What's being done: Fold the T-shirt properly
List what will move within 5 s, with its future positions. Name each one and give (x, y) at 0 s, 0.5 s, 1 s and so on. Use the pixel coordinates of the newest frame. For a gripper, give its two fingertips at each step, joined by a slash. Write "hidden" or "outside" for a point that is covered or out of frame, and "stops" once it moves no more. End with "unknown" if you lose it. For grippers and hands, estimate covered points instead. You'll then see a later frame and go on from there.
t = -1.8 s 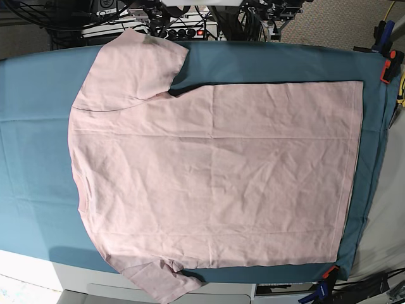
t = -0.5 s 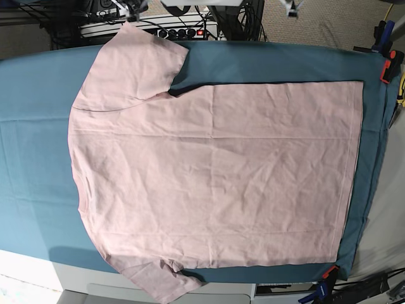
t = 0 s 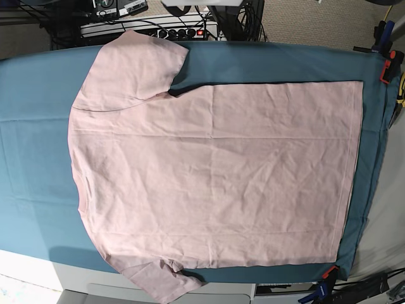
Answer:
robot's left gripper: outside (317, 17)/(316, 16) (315, 27)/(314, 26) (320, 26)/(319, 26) (320, 26)/(319, 25) (322, 37)/(320, 37) (322, 36)/(321, 35) (322, 36)/(321, 35) (322, 36)/(321, 35) (324, 37)/(319, 34) (333, 53)/(323, 48)
robot's right gripper: outside (42, 35)/(42, 35) (18, 83)/(18, 83) (78, 87)/(77, 87) (89, 65)/(88, 65) (97, 54)/(97, 54) (62, 57)/(62, 57) (72, 64)/(72, 64) (84, 69)/(78, 64) (104, 72)/(98, 67) (105, 65)/(105, 64)

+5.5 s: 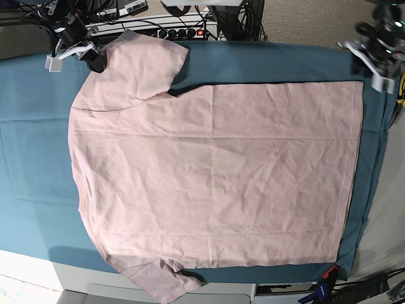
pink T-shirt: (206, 167) (206, 167) (206, 167) (206, 167) (206, 167) (206, 167) (206, 163) (205, 154) (205, 137) (202, 131) (199, 133)
robot's left gripper: (364, 81)/(353, 79) (383, 93)/(376, 95) (385, 106)/(379, 108) (355, 103)/(349, 104) (346, 103)/(340, 103) (350, 103)/(343, 103) (348, 100)/(347, 100) (341, 79)/(341, 79) (359, 64)/(359, 64) (354, 58)/(353, 58) (353, 60)/(353, 60)
robot's right gripper: (105, 64)/(104, 64) (104, 64)/(104, 63) (104, 64)/(104, 63) (104, 64)/(103, 64) (103, 65)/(102, 65) (103, 65)/(102, 65) (106, 64)/(106, 64) (98, 45)/(98, 45) (98, 17)/(98, 17) (78, 9)/(77, 9) (75, 30)/(75, 30)

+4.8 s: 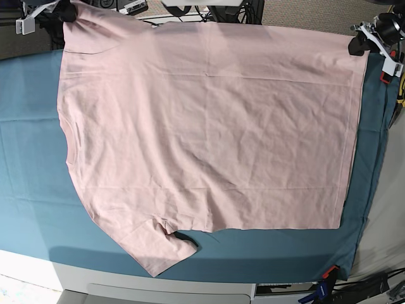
pink T-shirt: (200, 127) (199, 143) (197, 152) (197, 156) stops
robot's left gripper: (353, 59)/(352, 58) (357, 87)/(357, 87) (337, 104)/(337, 103) (334, 116)/(334, 115) (336, 123)/(335, 122) (350, 130)/(349, 129) (350, 130)/(349, 129) (355, 130)/(343, 128) (362, 130)/(350, 128) (384, 136)/(371, 134) (384, 136)/(371, 134)
robot's right gripper: (76, 13)/(76, 13) (68, 63)/(68, 63) (82, 111)/(82, 111) (78, 123)/(77, 123) (87, 119)/(87, 119) (86, 121)/(86, 121) (84, 122)/(84, 122) (85, 123)/(79, 121) (60, 123)/(54, 119) (63, 82)/(59, 78) (77, 72)/(74, 68)

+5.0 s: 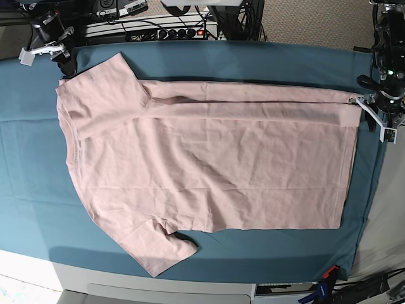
robot's left gripper: (384, 136)/(371, 134) (384, 136)/(371, 134) (383, 136)/(371, 134) (383, 136)/(371, 134) (383, 136)/(371, 134) (383, 136)/(371, 134) (383, 136)/(371, 134) (383, 136)/(370, 135) (372, 133)/(359, 132) (371, 133)/(359, 131) (367, 124)/(355, 122)
robot's right gripper: (77, 72)/(74, 68) (85, 84)/(82, 81) (82, 96)/(82, 96) (122, 140)/(121, 140) (112, 164)/(112, 164) (112, 166)/(107, 165) (116, 165)/(103, 163) (60, 120)/(51, 115) (50, 101)/(39, 94) (70, 96)/(65, 90) (69, 91)/(69, 90)

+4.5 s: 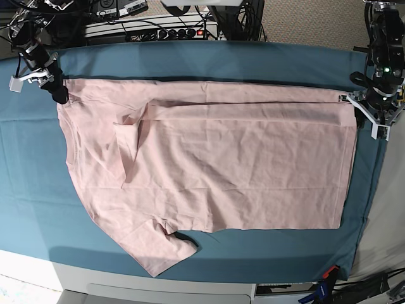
pink T-shirt: (198, 158) (198, 158) (198, 158) (198, 158) (198, 158) (198, 157) (199, 150) (199, 142) (199, 135) stops
robot's left gripper: (371, 133)/(359, 131) (367, 124)/(355, 122) (377, 126)/(368, 127) (370, 120)/(364, 123) (365, 112)/(360, 115) (362, 112)/(358, 115) (362, 113)/(361, 113) (365, 97)/(365, 97) (366, 83)/(365, 83) stops
robot's right gripper: (70, 96)/(65, 90) (69, 91)/(69, 90) (69, 91)/(69, 91) (69, 91)/(69, 91) (69, 91)/(69, 91) (69, 91)/(68, 91) (69, 91)/(68, 91) (64, 76)/(63, 76) (61, 66)/(61, 66) (57, 67)/(56, 66) (58, 68)/(52, 66)

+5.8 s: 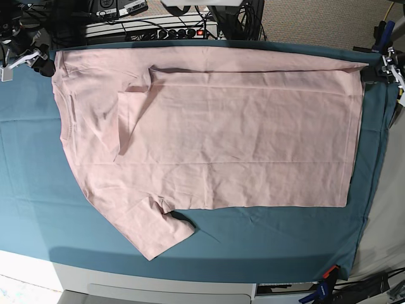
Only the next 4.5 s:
robot's left gripper: (368, 83)/(364, 84) (402, 104)/(397, 104) (402, 107)/(396, 107) (402, 111)/(396, 111) (401, 111)/(395, 111) (401, 111)/(395, 111) (399, 110)/(393, 110) (399, 110)/(393, 110) (392, 158)/(384, 157) (381, 206)/(374, 210)
robot's right gripper: (55, 70)/(50, 67) (53, 81)/(47, 79) (13, 139)/(5, 136) (38, 227)/(30, 223) (74, 186)/(64, 184) (71, 205)/(63, 200) (90, 193)/(80, 185) (92, 193)/(86, 188) (94, 193)/(93, 192) (94, 189)/(93, 189)

